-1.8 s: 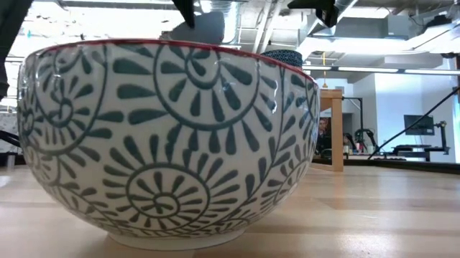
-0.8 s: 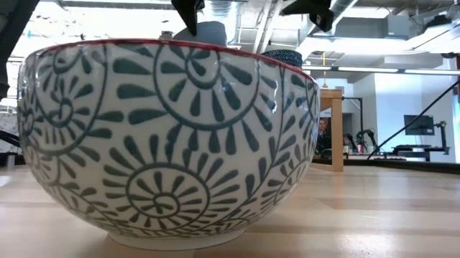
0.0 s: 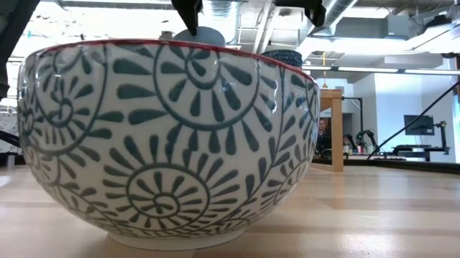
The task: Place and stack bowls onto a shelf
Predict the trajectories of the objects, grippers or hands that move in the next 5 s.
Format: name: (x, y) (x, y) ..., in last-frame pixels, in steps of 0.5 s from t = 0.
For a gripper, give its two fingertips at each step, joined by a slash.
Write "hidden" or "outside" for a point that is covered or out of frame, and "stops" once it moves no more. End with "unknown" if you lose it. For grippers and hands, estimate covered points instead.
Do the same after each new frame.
gray-blue bowl: (199, 45) (199, 45) (199, 45) (199, 45) (199, 45) (199, 45) (199, 48) (198, 52) stops
robot's left gripper: (196, 36)/(194, 35) outside (213, 10)/(219, 0) (212, 4)/(212, 4) (224, 16)/(224, 16) (213, 18)/(213, 18) (207, 34)/(207, 34) outside outside outside outside
robot's right gripper: outside/(275, 3) outside/(275, 5) outside/(276, 7) outside/(276, 11) (275, 0)/(276, 12) (275, 0)/(276, 12) outside/(276, 12) outside outside outside outside

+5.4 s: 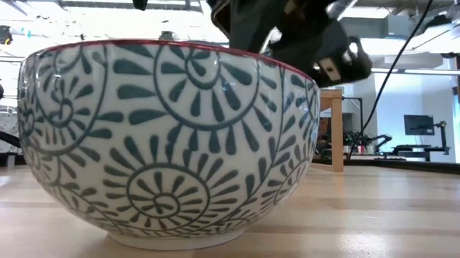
white swirl-patterned bowl with red rim: (169, 140) (181, 142) (193, 143) (188, 141) (184, 140) (208, 81) (290, 17) (355, 0) (383, 0) hidden hidden
robot's right gripper: (238, 64)/(264, 92) (215, 26)/(243, 62) (261, 55)/(286, 80) (272, 102)/(299, 121) (264, 109)/(287, 124) (261, 162)/(268, 166) (325, 1)/(327, 6) (379, 11)/(380, 14) (379, 12)/(380, 15) outside (293, 40)/(294, 41)

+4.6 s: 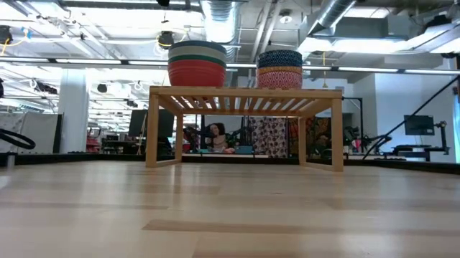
white swirl-patterned bowl with red rim: hidden (285, 39) (283, 45) (283, 49) (284, 51) (283, 57) stops
robot's right gripper: outside (295, 46)/(296, 47) (293, 60)/(294, 61) (291, 62)/(297, 66) (292, 55)/(301, 62) (282, 49)/(290, 57) (305, 30)/(309, 34) (319, 29)/(319, 29) (292, 39)/(292, 39) (299, 42)/(299, 42) (293, 43)/(293, 43)

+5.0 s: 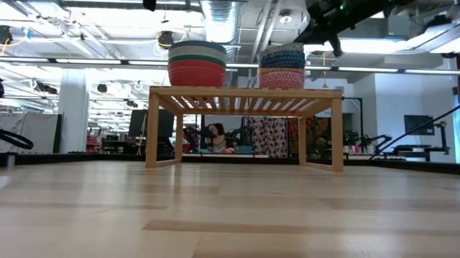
robot's right gripper: (293, 43)/(293, 43) (294, 38)/(294, 38) (271, 21)/(271, 22) (255, 42)/(255, 42) (261, 36)/(261, 36) (301, 21)/(301, 21) (303, 34)/(303, 34) (301, 39)/(301, 39) (295, 47)/(295, 47) (297, 50)/(297, 50) (316, 56)/(316, 57)

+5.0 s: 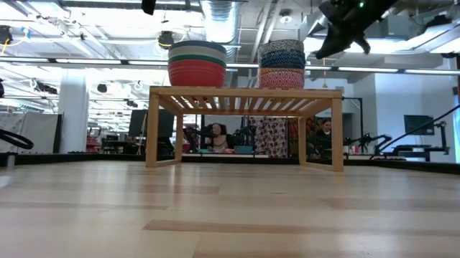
robot's left gripper: outside outside outside outside outside outside (189, 5)/(189, 5) outside stops
robot's right gripper: (316, 56)/(316, 57) (305, 65)/(305, 65) (293, 72)/(293, 72) (288, 72)/(288, 72) (288, 74)/(288, 74) (289, 66)/(289, 66) (286, 29)/(286, 29) (270, 15)/(271, 15) (279, 15)/(279, 15) (281, 6)/(281, 6) (289, 31)/(289, 31)

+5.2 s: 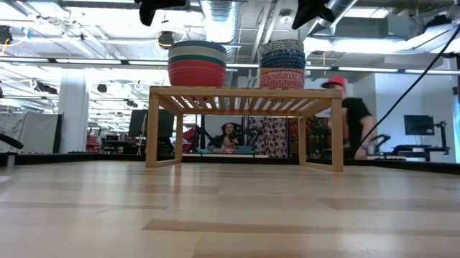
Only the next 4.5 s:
robot's left gripper: (185, 2)/(185, 2) outside (192, 2)/(192, 2) outside outside outside outside stops
robot's right gripper: (293, 28)/(293, 28) (315, 35)/(315, 35) (329, 39)/(329, 39) (312, 61)/(312, 61) (283, 81)/(283, 81) (290, 70)/(290, 70) (296, 78)/(296, 78) (308, 74)/(308, 74) (302, 63)/(302, 63) (299, 74)/(299, 74)

